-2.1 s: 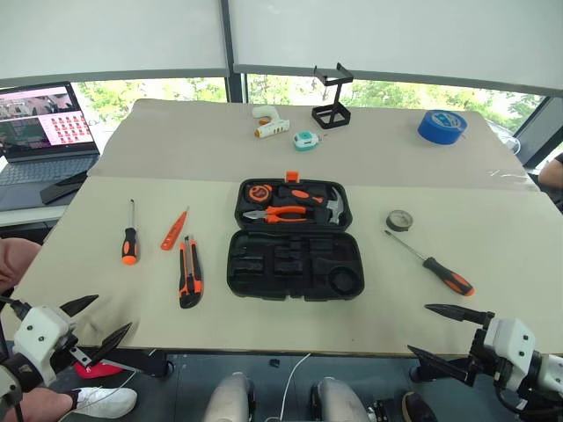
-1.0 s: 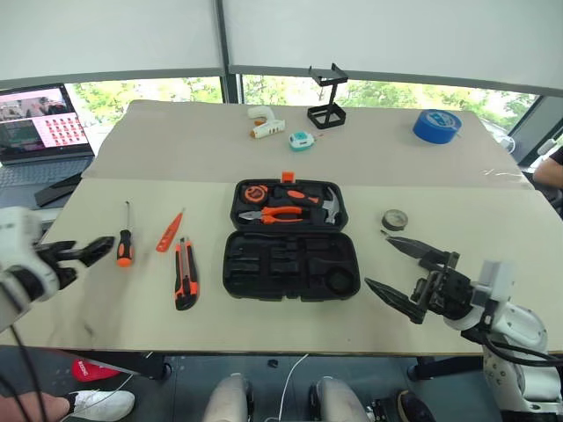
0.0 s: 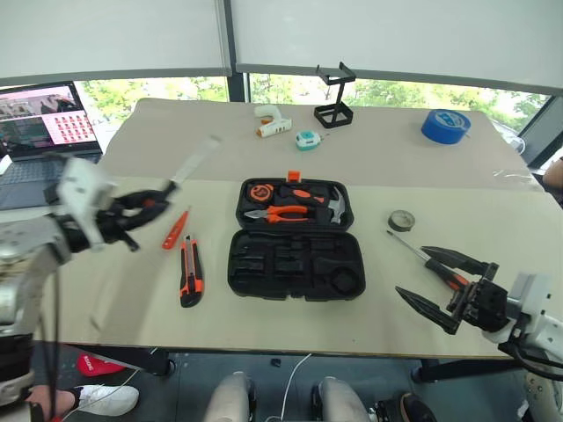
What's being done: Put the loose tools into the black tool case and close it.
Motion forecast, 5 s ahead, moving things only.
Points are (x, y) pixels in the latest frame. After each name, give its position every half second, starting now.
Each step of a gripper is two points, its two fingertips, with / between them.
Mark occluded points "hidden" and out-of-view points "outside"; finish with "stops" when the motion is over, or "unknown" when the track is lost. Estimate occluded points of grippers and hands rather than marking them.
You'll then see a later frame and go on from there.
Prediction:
black and orange screwdriver: (167, 188) (268, 234) (279, 237) (279, 239) (279, 238) (280, 239) (279, 241) (276, 241) stops
black and orange screwdriver: (437, 267) (432, 265) (432, 265) (432, 265) (433, 265) (434, 265) (433, 266) (431, 264) (431, 264) (431, 263) (412, 255)
left gripper: (168, 193)/(170, 204) (267, 230)/(265, 242) (281, 233)/(277, 242) (280, 235)/(277, 243) (279, 232)/(279, 240) (280, 233)/(282, 238) (266, 227)/(270, 236) (221, 221)/(231, 242) (187, 280)/(201, 321) (247, 268)/(254, 319) (235, 263)/(245, 311)
right gripper: (421, 248)/(395, 287) (419, 234)/(393, 271) (407, 233)/(380, 270) (398, 237)/(372, 274) (390, 244)/(366, 281) (389, 247)/(366, 283) (412, 252)/(387, 284) (470, 269)/(438, 292) (504, 301)/(470, 319) (457, 262)/(437, 282) (432, 256)/(424, 269)

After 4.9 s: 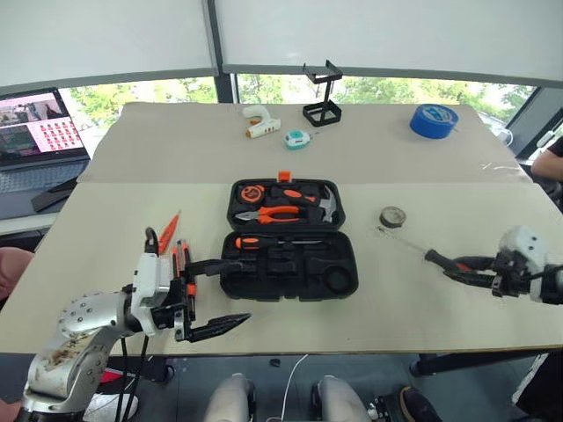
black and orange screwdriver: (433, 258) (328, 243) (301, 246) (300, 251) (300, 251) (296, 251) (298, 251) (301, 251) (300, 251) (300, 251) (306, 251)
orange voltage tester pen: (167, 234) (169, 232) (167, 233) (164, 234) (164, 234) (160, 236) (162, 235) (166, 232) (161, 233) (157, 233) (180, 221)
left gripper: (244, 265)/(252, 315) (200, 258)/(221, 296) (192, 257)/(215, 293) (194, 258)/(216, 294) (196, 256)/(220, 292) (201, 247)/(226, 281) (102, 275)/(142, 293) (95, 244)/(133, 251) (125, 227)/(152, 231) (149, 222)/(163, 227) (197, 207)/(201, 217)
right gripper: (453, 260)/(443, 273) (346, 238)/(345, 254) (319, 234)/(321, 255) (315, 235)/(320, 262) (291, 241)/(293, 246) (289, 246)/(290, 252) (339, 222)/(335, 251) (368, 214)/(354, 254) (364, 211)/(350, 252) (361, 214)/(347, 256) (368, 213)/(354, 256)

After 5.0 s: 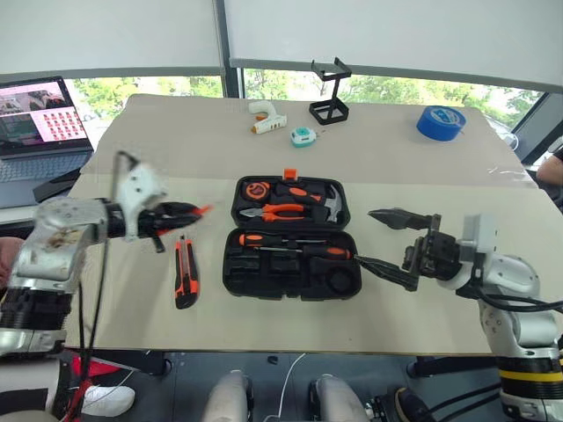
orange voltage tester pen: (180, 221) (260, 257) (265, 252) (268, 255) (271, 256) (271, 258) (270, 259) (269, 260) stops
left gripper: (197, 207)/(201, 217) (267, 251)/(264, 262) (272, 247)/(269, 258) (276, 250)/(273, 261) (279, 251)/(276, 263) (279, 252)/(277, 264) (279, 254)/(276, 266) (275, 251)/(272, 262) (267, 246)/(266, 254) (267, 245)/(265, 251) (269, 253)/(267, 259)
right gripper: (368, 213)/(354, 256) (379, 233)/(366, 277) (381, 234)/(368, 278) (377, 232)/(363, 275) (373, 229)/(357, 271) (370, 227)/(355, 269) (369, 225)/(354, 268) (366, 228)/(351, 270) (362, 232)/(348, 274) stops

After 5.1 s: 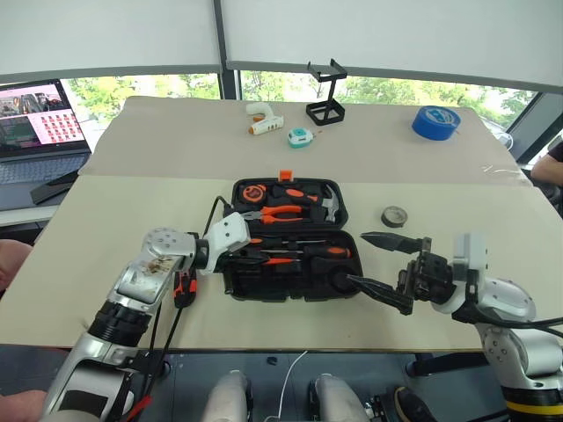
left gripper: (269, 255)/(267, 260) (269, 251)/(267, 256) (268, 249)/(267, 254) (268, 246)/(266, 252) (267, 243)/(265, 249) (268, 248)/(266, 253) (269, 252)/(267, 258) (274, 249)/(273, 255) (271, 253)/(269, 258) (275, 256)/(273, 261) (249, 255)/(252, 264)

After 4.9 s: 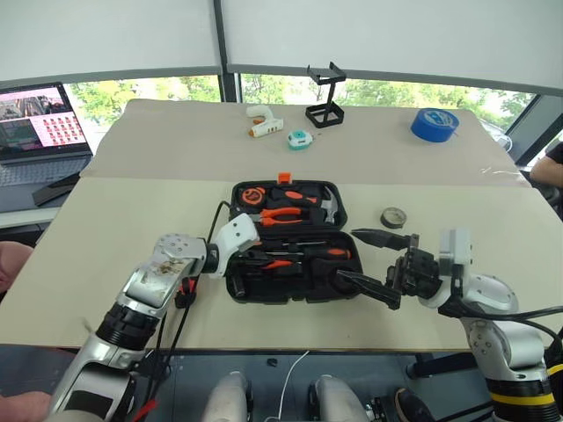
orange and black utility knife: (185, 274) (179, 277) (190, 272) (183, 275) (186, 276) (186, 272) (181, 266) (224, 261) (282, 282) (280, 286) (280, 288)
left gripper: (274, 257)/(273, 262) (146, 251)/(172, 271) (55, 327)/(97, 335) (172, 264)/(213, 262) (174, 264)/(209, 260) (173, 263)/(199, 258) (171, 264)/(194, 265) (225, 253)/(232, 272) (281, 273)/(278, 295) (281, 272)/(279, 297) (300, 250)/(298, 280)
right gripper: (350, 231)/(336, 271) (397, 244)/(386, 287) (394, 254)/(386, 298) (365, 248)/(360, 296) (365, 245)/(359, 293) (366, 246)/(359, 293) (365, 244)/(358, 290) (381, 245)/(374, 291) (395, 261)/(388, 307) (397, 257)/(386, 303) (390, 251)/(379, 295)

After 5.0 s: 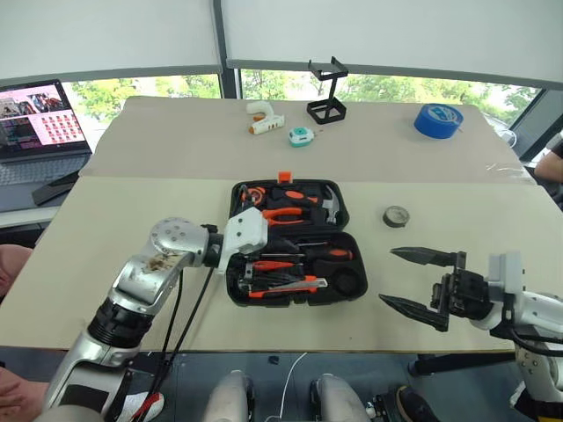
black electrical tape roll: (397, 216) (399, 218) (397, 218) (396, 218) (396, 219) (397, 219) (393, 217) (393, 215) (391, 215) (367, 229) (343, 266)
left gripper: (300, 250)/(298, 280) (293, 273)/(294, 286) (298, 269)/(297, 278) (299, 262)/(297, 270) (294, 264)/(293, 273) (289, 266)/(289, 276) (183, 246)/(200, 280) (231, 218)/(246, 254) (237, 232)/(249, 272) (241, 252)/(248, 297) (240, 266)/(247, 316)
right gripper: (390, 251)/(379, 295) (384, 250)/(372, 294) (380, 249)/(368, 293) (380, 247)/(367, 290) (387, 246)/(372, 286) (394, 244)/(376, 283) (473, 280)/(442, 299) (413, 203)/(390, 226) (385, 214)/(372, 231) (365, 229)/(356, 242) (343, 268)/(335, 280)

